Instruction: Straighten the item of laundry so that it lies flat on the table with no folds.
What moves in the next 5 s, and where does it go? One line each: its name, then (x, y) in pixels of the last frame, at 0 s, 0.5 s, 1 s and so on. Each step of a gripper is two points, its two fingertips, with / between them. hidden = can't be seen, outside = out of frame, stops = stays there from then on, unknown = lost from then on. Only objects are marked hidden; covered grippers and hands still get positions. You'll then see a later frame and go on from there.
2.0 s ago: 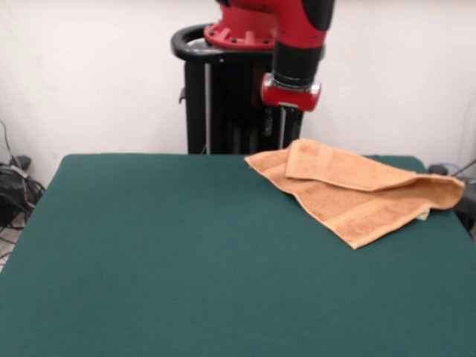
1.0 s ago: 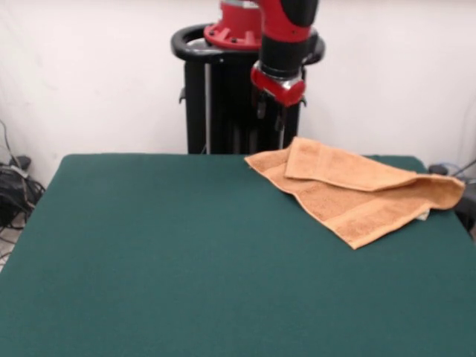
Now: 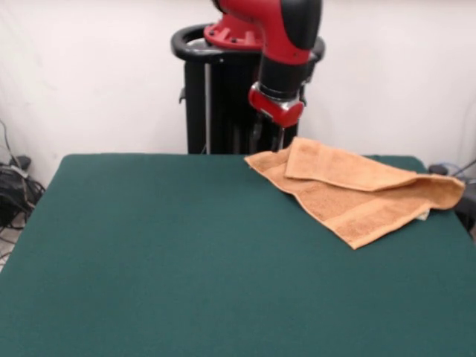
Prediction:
gripper: (273, 148)/(259, 139) (272, 158)/(259, 148) (269, 163)/(257, 153) (280, 173)/(268, 162) (292, 190)/(281, 178) (293, 192)/(283, 180) stops

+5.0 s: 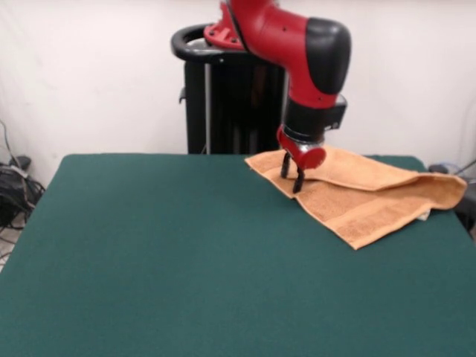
gripper: (295, 191)/(286, 180) (292, 187)/(290, 184) (292, 186)/(292, 186) (296, 188)/(292, 183) (299, 192)/(288, 181) (299, 192)/(288, 182) (299, 193)/(289, 182) (300, 193)/(290, 182) (305, 195)/(296, 183) (312, 198)/(302, 186) (313, 198)/(303, 187)

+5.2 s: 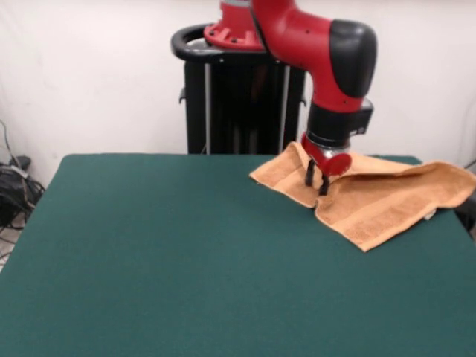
orange towel: (364, 193) (369, 194) (370, 193) (370, 193) (370, 194) (368, 194) (366, 193) (366, 193) (366, 193) (362, 193) (333, 188)
gripper: (320, 199)/(310, 188) (348, 199)/(336, 188) (384, 194)/(370, 184) (400, 189)/(385, 181) (364, 193)/(351, 184) (326, 191)/(316, 181) (322, 193)/(311, 183) (321, 193)/(311, 184) (319, 193)/(319, 193) (318, 193)/(318, 193) (283, 177)/(283, 177)

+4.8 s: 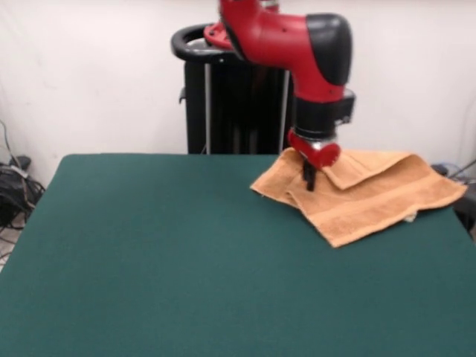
orange towel: (356, 193) (297, 182) (265, 167) (256, 164) (249, 164) (242, 162) (222, 161) (195, 167) (176, 175) (166, 182) (162, 192)
gripper: (310, 189)/(310, 189) (252, 163)/(252, 163) (223, 141)/(223, 141) (209, 146)/(209, 146) (199, 154)/(199, 154) (193, 155)/(193, 155) (176, 155)/(176, 155) (151, 153)/(151, 153) (129, 165)/(129, 165) (119, 179)/(119, 179) (122, 202)/(122, 202)

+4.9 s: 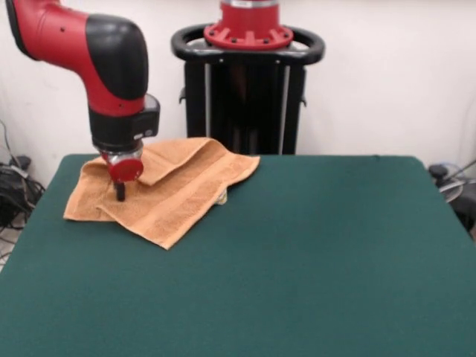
orange towel: (163, 190) (158, 200) (157, 216) (165, 233) (178, 245) (193, 253) (204, 257) (210, 257) (206, 253) (211, 255) (211, 255)
gripper: (121, 195)/(121, 195) (121, 214)/(121, 214) (125, 232)/(125, 232) (145, 250)/(145, 250) (170, 264)/(170, 264) (195, 271)/(195, 271) (210, 273)/(210, 273) (220, 278)/(214, 259) (205, 248)/(201, 230) (177, 206)/(178, 190) (181, 199)/(182, 183)

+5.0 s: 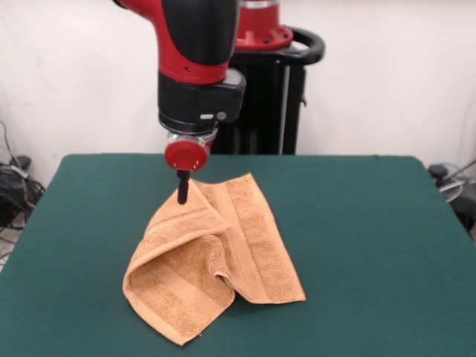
gripper: (181, 199)/(182, 183) (179, 203)/(179, 188) (185, 218)/(184, 202) (192, 232)/(190, 216) (194, 235)/(191, 219) (201, 232)/(201, 232) (196, 228)/(195, 222) (196, 233)/(194, 217) (195, 244)/(193, 228) (204, 246)/(201, 229) (219, 244)/(215, 227)

